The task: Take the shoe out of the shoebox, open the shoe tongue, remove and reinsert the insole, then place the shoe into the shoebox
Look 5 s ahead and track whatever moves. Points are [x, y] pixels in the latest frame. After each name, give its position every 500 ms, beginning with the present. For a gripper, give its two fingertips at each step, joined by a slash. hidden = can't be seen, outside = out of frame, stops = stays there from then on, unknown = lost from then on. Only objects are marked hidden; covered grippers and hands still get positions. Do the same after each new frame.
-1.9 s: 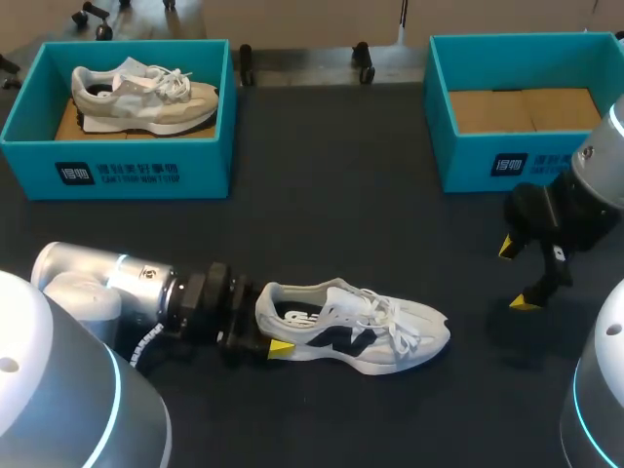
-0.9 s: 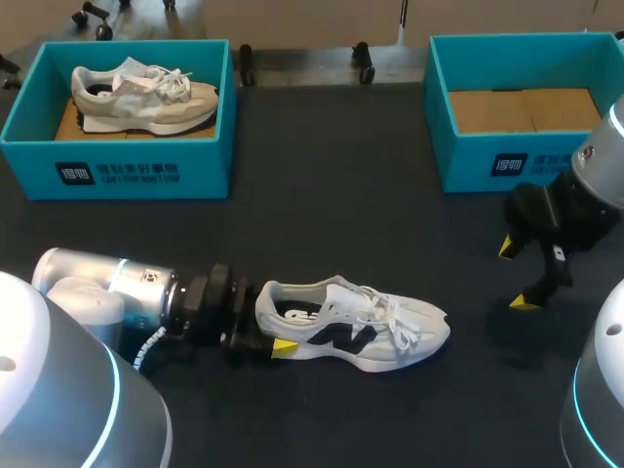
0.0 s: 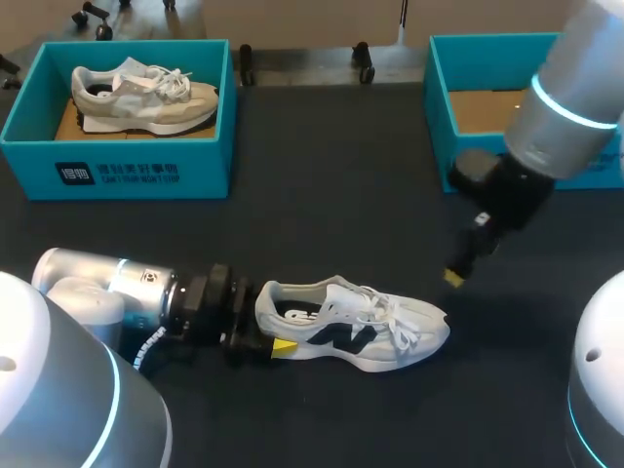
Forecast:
robot's right gripper: [456, 282]/[482, 252] [428, 281]/[479, 263] [415, 264]/[476, 256] [351, 276]/[414, 268] [333, 277]/[394, 268] [319, 283]/[375, 273] [313, 304]/[366, 287] [318, 308]/[368, 288] [323, 315]/[374, 296] [335, 305]/[387, 289] [347, 296]/[401, 283]

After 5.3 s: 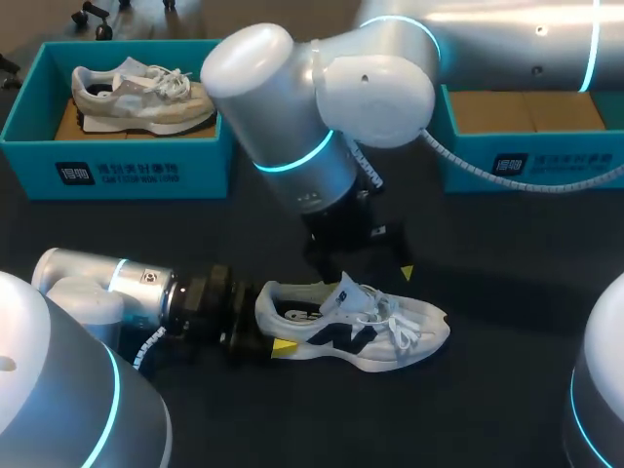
robot's right gripper: [351, 290]/[405, 278] [335, 301]/[389, 288] [322, 313]/[376, 299] [337, 309]/[363, 303] [349, 307]/[352, 306] [351, 296]/[353, 296] [377, 296]/[379, 295] [401, 300]/[403, 300] [423, 308]/[424, 308] [426, 317]/[433, 318] [418, 307]/[465, 305]

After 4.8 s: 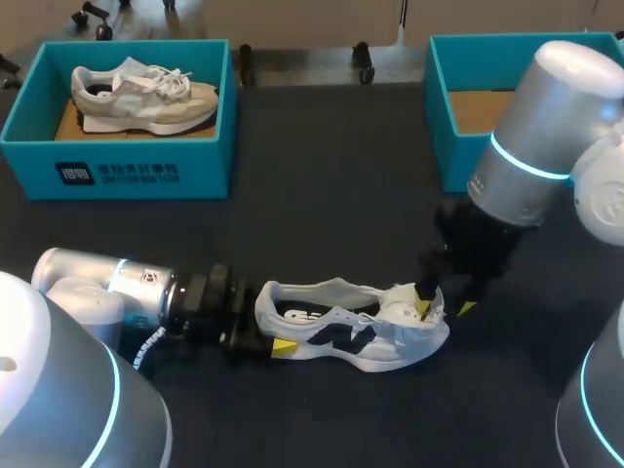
robot's right gripper: [423, 311]/[452, 312] [408, 285]/[462, 276] [370, 259]/[382, 250] [326, 265]/[326, 265] [307, 284]/[307, 284] [298, 289]/[298, 289] [279, 304]/[279, 304] [285, 312]/[285, 312] [300, 304]/[300, 304] [308, 314]/[308, 314] [325, 324]/[325, 324]

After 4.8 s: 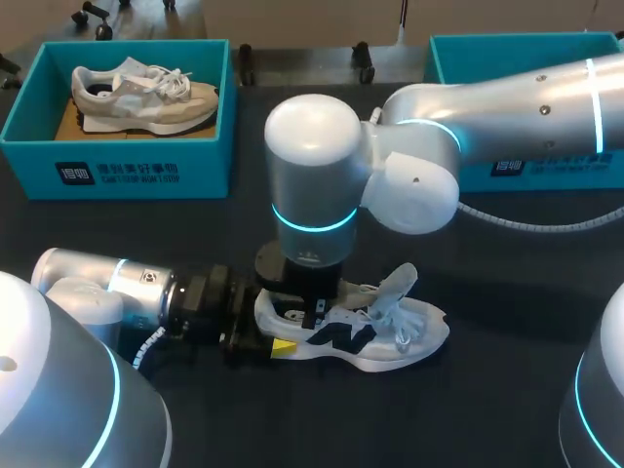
robot's right gripper: [318, 323]/[318, 323] [333, 322]/[333, 322] [339, 332]/[344, 312] [341, 344]/[346, 325] [334, 345]/[334, 344] [329, 346]/[329, 346] [335, 331]/[335, 331] [342, 320]/[342, 320] [325, 315]/[325, 315] [330, 321]/[330, 321] [337, 325]/[339, 312]

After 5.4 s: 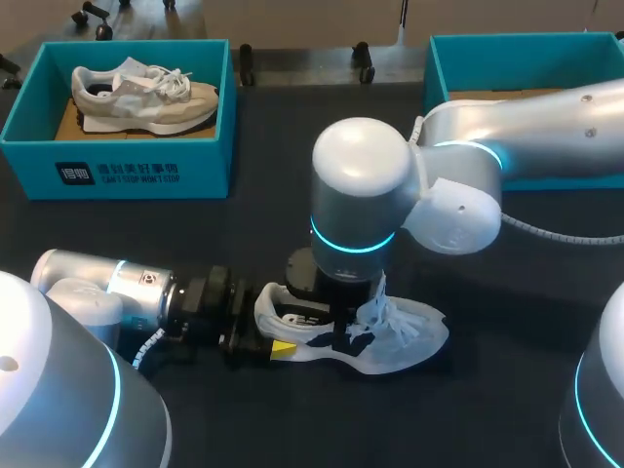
black insole with white logo: [349, 331] [349, 332] [348, 333] [346, 332] [347, 331] [347, 329] [347, 327] [348, 325] [349, 322] [343, 318] [338, 314]
robot's right gripper: [341, 333]/[344, 314] [334, 340]/[337, 320] [329, 345]/[329, 341] [316, 341]/[316, 337] [312, 329]/[312, 326] [327, 328]/[327, 325] [336, 321]/[336, 318] [338, 316]/[338, 312] [341, 313]/[340, 309] [322, 308]/[318, 293] [323, 306]/[317, 275]

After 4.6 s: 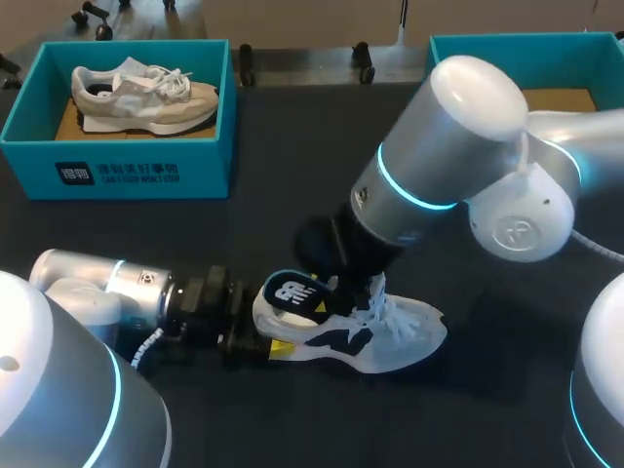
robot's right gripper: [321, 309]/[316, 290] [324, 302]/[320, 276] [325, 280]/[321, 261] [310, 284]/[307, 270] [300, 276]/[300, 276] [306, 273]/[306, 273] [305, 285]/[305, 274] [300, 287]/[300, 277] [297, 289]/[297, 280] [292, 293]/[292, 293] [292, 290]/[292, 290]

